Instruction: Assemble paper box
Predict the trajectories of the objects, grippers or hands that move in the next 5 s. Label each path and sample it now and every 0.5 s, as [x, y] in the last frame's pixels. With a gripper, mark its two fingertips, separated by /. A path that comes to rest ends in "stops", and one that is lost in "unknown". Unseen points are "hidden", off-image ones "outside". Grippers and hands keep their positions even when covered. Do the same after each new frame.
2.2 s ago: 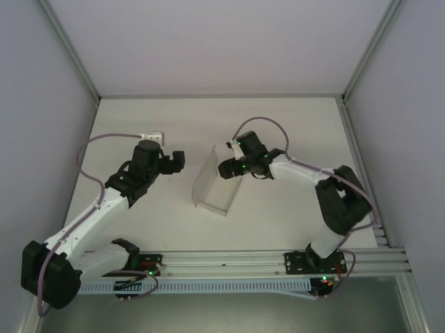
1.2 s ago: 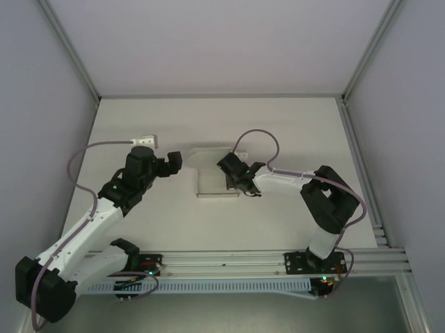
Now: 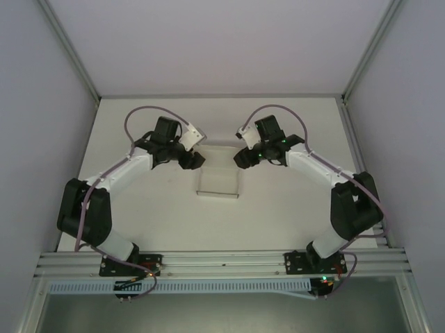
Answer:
white paper box: [219, 172] [219, 173] [218, 164] [220, 160] [221, 159] [222, 161] [221, 165] [219, 167] [218, 170] [219, 170] [224, 174]
robot's left gripper: [195, 148]/[204, 157] [201, 156]/[201, 156] [201, 148]/[201, 148] [202, 143]/[202, 143] [203, 140]/[205, 140] [206, 146]/[207, 146] [204, 156]/[207, 157] [189, 162]/[211, 165] [172, 149]/[194, 143] [191, 160]/[207, 155] [195, 165]/[206, 162]
robot's right gripper: [236, 157]/[246, 149] [241, 158]/[245, 155] [242, 150]/[242, 149] [241, 145]/[241, 145] [240, 142]/[240, 142] [241, 147]/[241, 147] [240, 155]/[241, 155] [240, 162]/[241, 162] [238, 165]/[238, 165] [238, 173]/[238, 173] [237, 185]/[250, 181]

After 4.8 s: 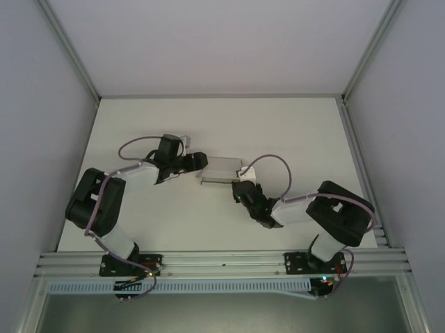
white paper box: [221, 171] [229, 179] [229, 179] [230, 179] [232, 181] [231, 184] [228, 184] [227, 182] [228, 179] [233, 175] [238, 170]
robot's left gripper: [193, 162]/[206, 159] [198, 170]/[208, 167] [192, 161]/[205, 157] [199, 160]/[214, 157] [207, 177]/[218, 176] [214, 177]/[218, 176] [210, 176]/[211, 176] [210, 176]/[211, 175] [204, 161]/[217, 161] [223, 163]/[234, 187] [219, 161]/[230, 184]
robot's right gripper: [236, 179]/[243, 178] [240, 189]/[254, 185] [241, 189]/[264, 181] [252, 154]/[276, 155] [248, 182]/[263, 183] [247, 181]/[264, 183] [247, 171]/[265, 179] [237, 177]/[245, 182] [239, 171]/[246, 175] [248, 158]/[253, 164] [250, 160]/[252, 168]

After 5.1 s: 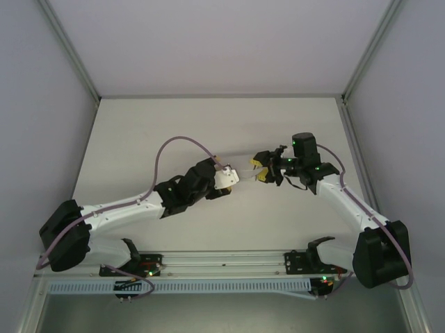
white paper box: [238, 169] [236, 171] [227, 191] [225, 191] [225, 191] [226, 190] [228, 187] [227, 186] [226, 186] [227, 185] [224, 189]
robot's left gripper: [219, 161]/[228, 179] [221, 166]/[226, 178] [215, 190]/[218, 200] [214, 188]/[216, 199] [214, 188]/[217, 198] [214, 187]/[217, 197] [216, 185]/[219, 195] [216, 183]/[219, 194] [214, 181]/[218, 192] [213, 179]/[219, 191] [210, 167]/[223, 189]
robot's right gripper: [250, 161]/[252, 169] [251, 158]/[255, 172] [269, 144]/[282, 146] [245, 177]/[255, 170] [243, 178]/[248, 172] [241, 177]/[245, 173] stops

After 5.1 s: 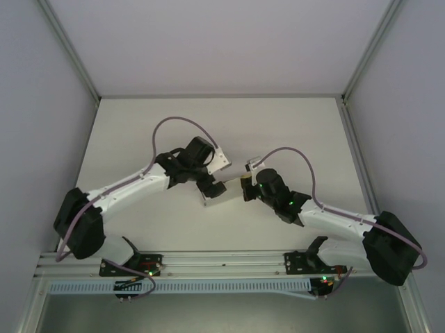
robot's left gripper: [208, 164]/[223, 185] [192, 177]/[204, 183] [199, 182]/[199, 182] [200, 181]/[200, 181] [201, 178]/[201, 178] [200, 177]/[200, 177] [200, 183]/[200, 183] [200, 187]/[200, 187] [201, 187]/[201, 187] [201, 187]/[202, 187] [192, 186]/[207, 187]
robot's right gripper: [242, 176]/[242, 176] [242, 177]/[242, 177] [241, 177]/[241, 177] [241, 178]/[241, 178] [241, 178]/[241, 178] [240, 177]/[241, 177] [239, 177]/[239, 177] [233, 182]/[241, 181] [233, 180]/[257, 177] [241, 178]/[255, 180] [239, 179]/[248, 181]

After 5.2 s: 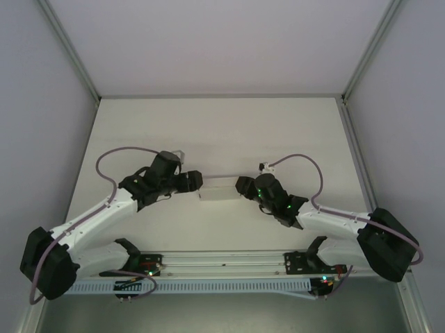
white paper box: [220, 187] [219, 186] [219, 186] [219, 185] [218, 185] [218, 185] [218, 183] [222, 173] [225, 171] stops
robot's left gripper: [183, 180]/[200, 177] [194, 186]/[203, 184] [200, 182]/[200, 182] [198, 183]/[200, 183] [185, 165]/[205, 164] [155, 154]/[180, 149] [148, 159]/[174, 154] [145, 161]/[170, 155] [141, 161]/[167, 155] stops
robot's right gripper: [239, 179]/[247, 181] [239, 179]/[247, 181] [240, 179]/[242, 179] [239, 177]/[240, 177] [233, 171]/[253, 171] [218, 183]/[226, 159] [218, 188]/[218, 170] [218, 183]/[218, 174] [229, 169]/[228, 159] [229, 180]/[229, 159] [221, 180]/[223, 154]

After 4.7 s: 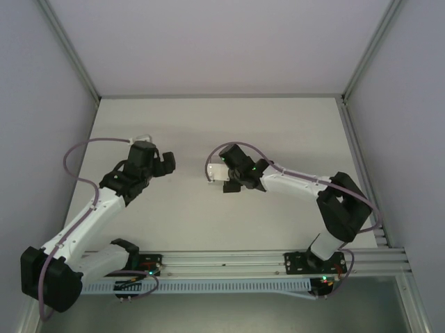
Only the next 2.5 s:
robot's left gripper: [140, 161]/[166, 155] [140, 158]/[166, 151] [121, 158]/[147, 150] [118, 161]/[143, 155] [116, 157]/[141, 152] [119, 154]/[144, 151]
robot's right gripper: [224, 180]/[225, 156] [224, 164]/[234, 139] [289, 139]/[316, 136] [294, 159]/[319, 159] [295, 153]/[319, 154] [297, 149]/[321, 151]

